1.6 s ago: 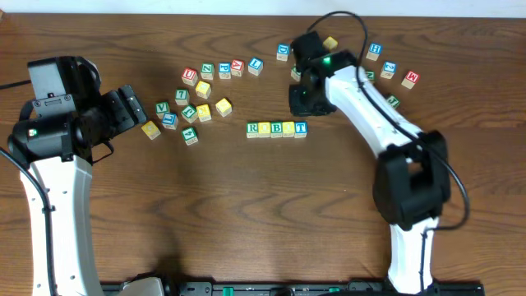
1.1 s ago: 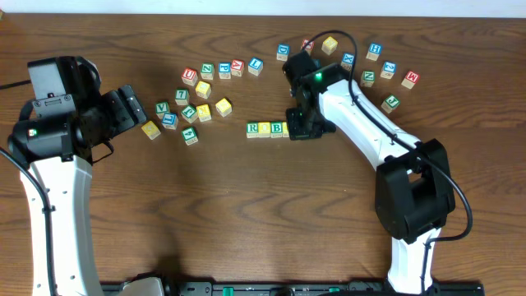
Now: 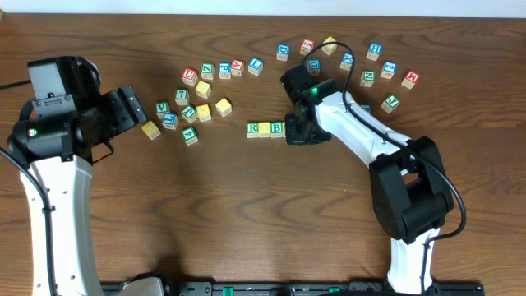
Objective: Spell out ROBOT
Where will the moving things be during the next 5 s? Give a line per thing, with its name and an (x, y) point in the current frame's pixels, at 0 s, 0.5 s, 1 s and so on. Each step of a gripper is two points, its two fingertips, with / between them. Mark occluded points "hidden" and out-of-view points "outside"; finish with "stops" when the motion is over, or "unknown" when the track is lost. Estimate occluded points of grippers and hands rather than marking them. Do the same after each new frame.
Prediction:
robot's left gripper: (101, 122)/(140, 104) (101, 122)/(140, 104) (101, 122)/(140, 104) (101, 122)/(140, 104) (101, 122)/(140, 104) (100, 117)/(138, 99) (100, 117)/(138, 99) (100, 117)/(138, 99) (117, 117)/(153, 102) (199, 122)/(200, 122) (223, 125)/(225, 125)
robot's right gripper: (301, 139)/(301, 139) (301, 137)/(302, 137) (301, 136)/(302, 136) (300, 134)/(300, 134) (305, 119)/(306, 119) (304, 106)/(305, 107) (300, 115)/(300, 115) (299, 117)/(299, 117) (306, 111)/(308, 111) (324, 119)/(328, 119) (323, 119)/(329, 120)

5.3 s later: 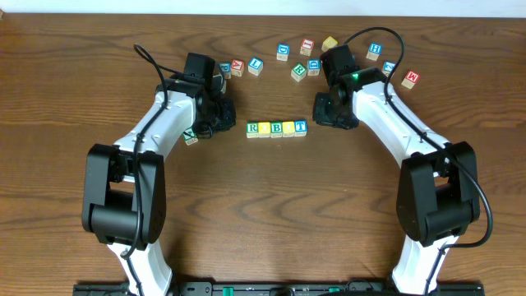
green R block: (252, 130) (255, 131) (258, 132) (261, 132) (262, 130) (265, 130) (268, 129) stops
yellow O block: (264, 130) (267, 130) (270, 131) (273, 131) (274, 130) (276, 130) (280, 129) stops
green B block: (276, 129) (279, 129) (282, 130) (285, 130) (286, 129) (289, 129) (292, 129) stops
yellow O block: (288, 129) (291, 129) (294, 128) (297, 128) (298, 129) (301, 129) (305, 129) stops
blue T block: (300, 128) (303, 128) (306, 127) (308, 127) (310, 127) (313, 127) (316, 127) stops
robot's left gripper: (230, 124)/(231, 123) (238, 130)/(239, 130) (242, 129)/(243, 129) (252, 133)/(253, 133) (253, 129)/(254, 129) (262, 130)/(263, 130) stops

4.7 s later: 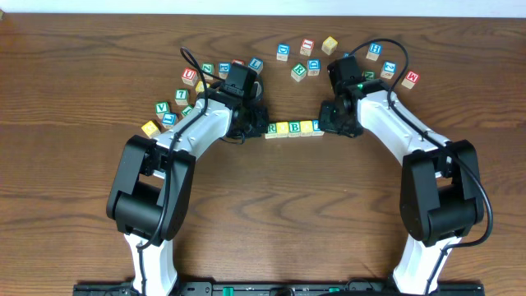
robot's left gripper: (262, 129)/(263, 129) (262, 127)/(264, 127) (249, 127)/(251, 126) (177, 86)/(183, 84) (105, 101)/(150, 87) stops
robot's right gripper: (330, 126)/(333, 126) (333, 121)/(335, 121) (339, 117)/(342, 118) (354, 94)/(366, 96) (370, 94)/(416, 101) (390, 101)/(442, 108) (415, 84)/(471, 96) (422, 110)/(478, 118) (389, 159)/(435, 160) (378, 167)/(420, 168) (377, 168)/(420, 168)

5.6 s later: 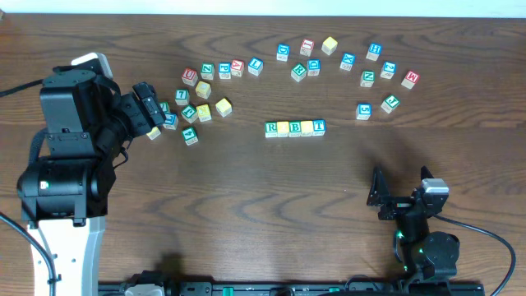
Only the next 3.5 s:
robot's left gripper: (106, 105)/(151, 90) (85, 113)/(132, 97) (103, 166)/(146, 154) (107, 173)/(148, 161) (108, 178)/(150, 166) stops

